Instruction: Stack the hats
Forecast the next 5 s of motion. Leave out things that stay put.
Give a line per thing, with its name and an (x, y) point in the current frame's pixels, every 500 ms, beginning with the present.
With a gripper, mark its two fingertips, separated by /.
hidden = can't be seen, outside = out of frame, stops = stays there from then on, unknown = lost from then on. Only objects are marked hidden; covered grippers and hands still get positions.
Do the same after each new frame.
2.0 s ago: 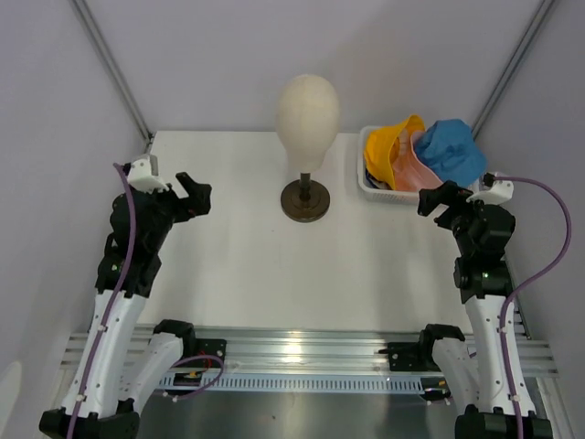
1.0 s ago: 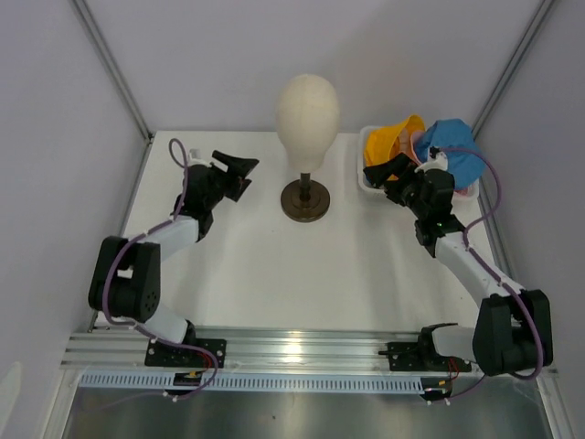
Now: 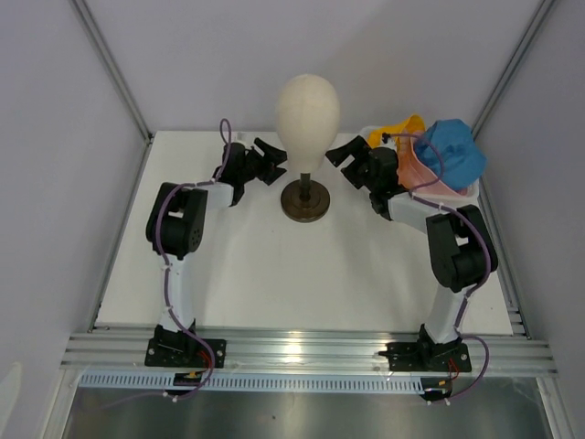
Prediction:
mannequin head on wooden stand: (307, 142) (302, 157) (297, 175) (296, 199) (295, 211) stops
yellow bucket hat: (391, 151) (391, 151) (391, 151) (391, 151) (391, 151) (391, 151) (389, 155) (380, 117) (271, 78) (241, 135) (268, 146)
navy bucket hat: hidden hidden (384, 175) (384, 175) (384, 175) (384, 175) (384, 175) (387, 163) stops
robot's left gripper: (287, 169)/(293, 155) (297, 187)/(305, 174) (289, 207)/(299, 196) (282, 238)/(295, 229) (253, 232)/(274, 222) (213, 233)/(236, 219) (200, 236)/(226, 228) (186, 233)/(216, 224) (186, 232)/(215, 224) (173, 236)/(202, 226) (169, 238)/(197, 226)
robot's right gripper: (328, 153)/(343, 169) (310, 164)/(325, 179) (300, 193)/(317, 206) (287, 219)/(308, 228) (348, 201)/(374, 211) (389, 167)/(420, 174) (378, 144)/(401, 147) (382, 96)/(382, 96) (300, 27)/(300, 27) (259, 95)/(259, 95) (312, 131)/(312, 131)

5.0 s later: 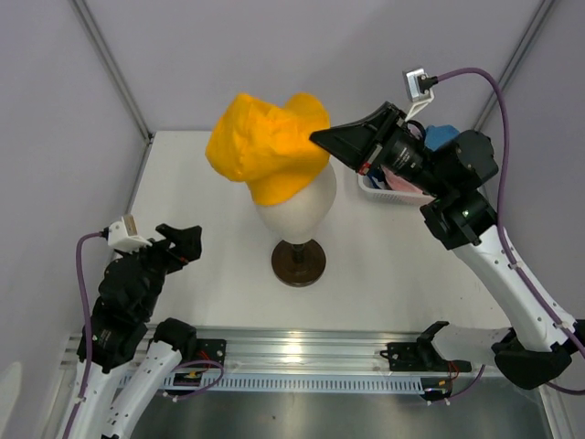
yellow bucket hat: (270, 146) (278, 185) (298, 190) stops
robot's left gripper: (170, 238)/(197, 226) (169, 240)/(196, 228) (172, 240)/(199, 229) (187, 232)/(211, 224) (200, 223)/(222, 218) (192, 223)/(219, 217) (192, 229)/(221, 224) (186, 232)/(217, 225) (183, 232)/(214, 224) stops
robot's right gripper: (311, 133)/(311, 133) (312, 158)/(312, 158) (351, 172)/(351, 172) (355, 184)/(355, 184) (349, 195)/(368, 198) (422, 171)/(457, 185) (371, 150)/(397, 162) (361, 139)/(384, 149) (365, 148)/(389, 156) (382, 148)/(402, 160) (381, 153)/(383, 154)

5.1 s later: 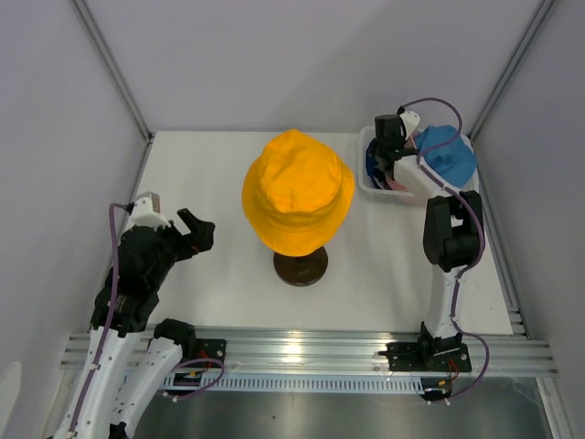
navy bucket hat: (386, 162) (373, 112) (321, 62) (255, 97) (278, 124) (279, 139) (276, 148) (280, 162) (300, 175) (302, 181) (302, 187)
pink bucket hat: (410, 168) (396, 164) (389, 164) stops
light blue bucket hat: (446, 156) (432, 167) (423, 165) stops
robot's left gripper: (181, 233)/(211, 224) (183, 233)/(213, 224) (183, 233)/(213, 225) (183, 233)/(212, 226) (184, 233)/(212, 226) (183, 233)/(211, 227) (184, 234)/(212, 227) (183, 234)/(210, 227) (188, 223)/(211, 217) (205, 202)/(212, 197) (225, 198)/(225, 192)
robot's right gripper: (382, 151)/(382, 151) (383, 89)/(383, 89) (357, 10)/(357, 10) (275, 54)/(275, 54) (316, 103)/(316, 103) (314, 143)/(314, 143) (304, 147)/(304, 147) (322, 169)/(322, 169) (347, 187)/(347, 187) (346, 206)/(346, 206) (344, 212)/(344, 212)

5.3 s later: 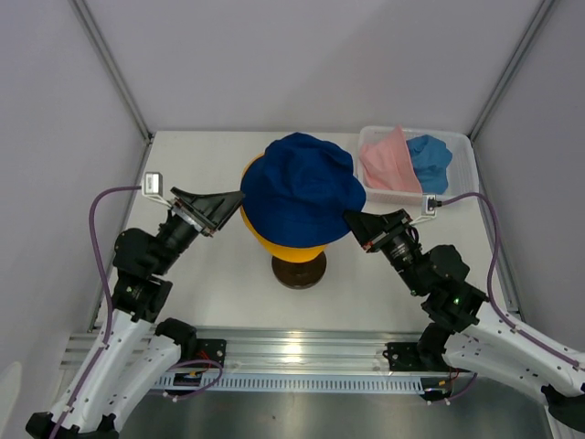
navy bucket hat: (302, 191) (302, 191) (297, 192) (292, 196) stops
robot's left gripper: (242, 198)/(243, 191) (248, 191)/(248, 188) (241, 191)/(241, 191) (241, 203)/(241, 203) (237, 211)/(237, 211) (240, 209)/(240, 209) (237, 205)/(237, 205) (218, 209)/(232, 207) (187, 212)/(212, 205) (184, 222)/(213, 216) (193, 220)/(223, 216)
robot's right gripper: (342, 210)/(342, 210) (339, 209)/(339, 209) (349, 210)/(353, 211) (347, 205)/(353, 206) (348, 193)/(352, 195) (339, 193)/(339, 193) (345, 202)/(345, 202) (381, 170)/(400, 177) (421, 141)/(443, 153) (398, 148)/(420, 152) (393, 152)/(393, 152)

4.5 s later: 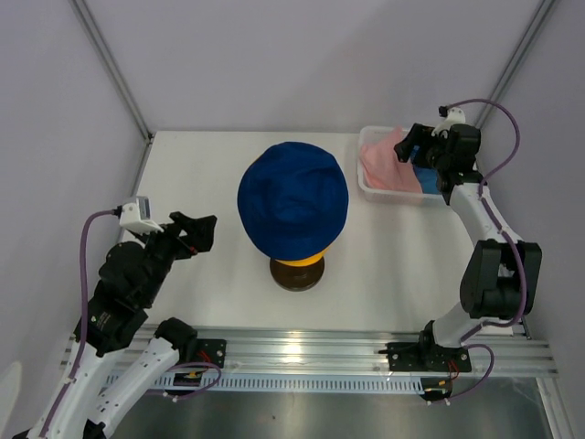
pink bucket hat: (389, 164) (389, 165) (378, 99) (261, 61) (209, 142) (230, 152) (200, 183) (227, 171) (258, 158) (296, 159) (292, 169)
robot's left gripper: (184, 222)/(213, 216) (193, 220)/(224, 216) (197, 220)/(228, 217) (191, 221)/(220, 219) (177, 227)/(205, 222) (171, 231)/(197, 223) (170, 230)/(195, 223) (167, 233)/(190, 228) (175, 230)/(199, 224) (185, 221)/(208, 215) (207, 193)/(217, 192)
robot's right gripper: (396, 147)/(419, 151) (392, 150)/(392, 150) (399, 65)/(399, 65) (289, 18)/(289, 18) (227, 100)/(227, 100) (268, 117)/(268, 117) (221, 160)/(221, 160) (213, 167)/(213, 167) (313, 117)/(313, 117) (371, 135)/(371, 135) (356, 162)/(356, 162)

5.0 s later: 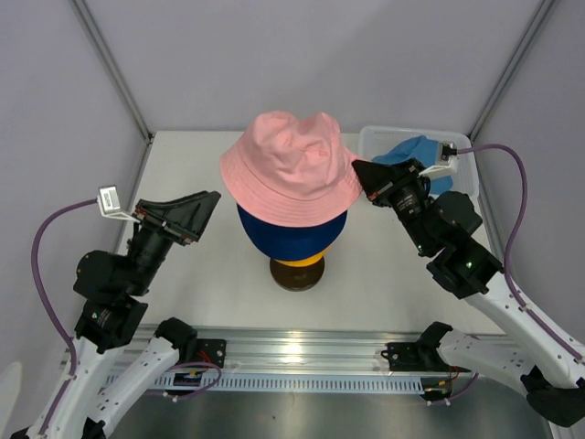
yellow bucket hat: (294, 208) (294, 208) (293, 209) (297, 212) (298, 212) (300, 216) (300, 213) (299, 211) (298, 208) (303, 204) (305, 203)
navy bucket hat: (292, 200) (292, 201) (290, 203) (295, 207) (296, 207) (298, 211) (299, 208) (298, 207) (297, 204) (300, 200) (303, 199)
pink bucket hat: (292, 170) (290, 172) (284, 179) (292, 185) (296, 186) (299, 194) (298, 193) (296, 191) (296, 188) (299, 186) (300, 184)
robot's left gripper: (208, 191)/(217, 190) (231, 168)/(234, 166) (227, 176)/(227, 176) (240, 188)/(240, 188) (244, 194)/(244, 194) (246, 208)/(246, 208) (249, 203)/(249, 203) (249, 211)/(249, 211) (250, 207)/(250, 207) (246, 212)/(250, 214) (223, 214)/(228, 214)
robot's right gripper: (356, 161)/(356, 161) (358, 157)/(358, 157) (349, 165)/(349, 165) (356, 179)/(356, 179) (356, 179)/(356, 179) (360, 186)/(360, 186) (348, 182)/(348, 182) (350, 178)/(350, 178) (343, 178)/(343, 178) (350, 170)/(367, 170) (357, 182)/(363, 191)

